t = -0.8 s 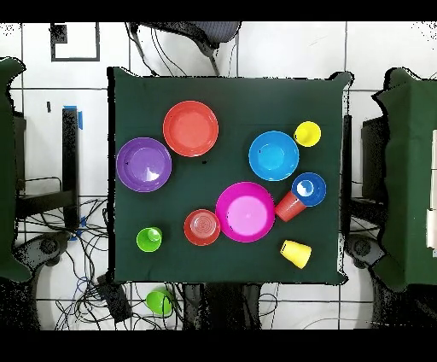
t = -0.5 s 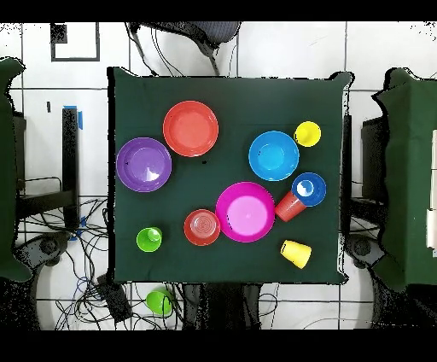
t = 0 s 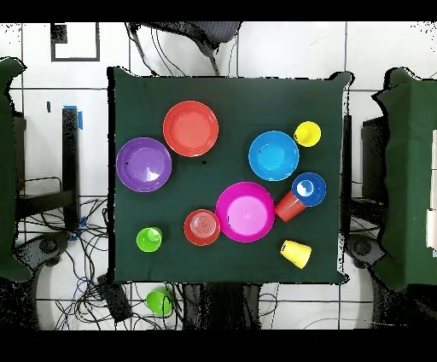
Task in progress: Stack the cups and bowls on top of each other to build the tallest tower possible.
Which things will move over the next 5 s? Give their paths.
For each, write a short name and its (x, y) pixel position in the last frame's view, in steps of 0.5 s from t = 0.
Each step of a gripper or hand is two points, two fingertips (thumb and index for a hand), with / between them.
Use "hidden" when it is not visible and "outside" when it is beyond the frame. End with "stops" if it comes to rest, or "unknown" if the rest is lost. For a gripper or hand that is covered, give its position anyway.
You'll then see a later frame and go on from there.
black and red robot hand: outside outside outside (336, 324)/(320, 321) (327, 320)/(310, 306) (330, 319)/(311, 295) (316, 310)/(293, 286) (293, 304)/(264, 284) (292, 287)/(262, 268) (303, 263)/(273, 242) (311, 240)/(282, 217)
gripper: outside outside/(332, 360) (316, 347)/(327, 337) (298, 324)/(309, 315) (284, 310)/(297, 304) (293, 296)/(308, 292) (274, 289)/(287, 283) (245, 301)/(250, 288) (256, 282)/(264, 267) (265, 253)/(273, 238) (274, 229)/(281, 214)

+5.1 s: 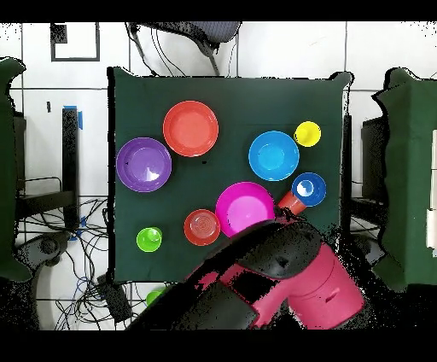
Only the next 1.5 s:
black and red robot hand: (313, 236)/(284, 212) (317, 221)/(290, 199) (318, 214)/(292, 194) (318, 212)/(292, 192)
gripper: (275, 227)/(282, 211) (280, 218)/(287, 202) (292, 222)/(298, 208) (302, 225)/(309, 211)

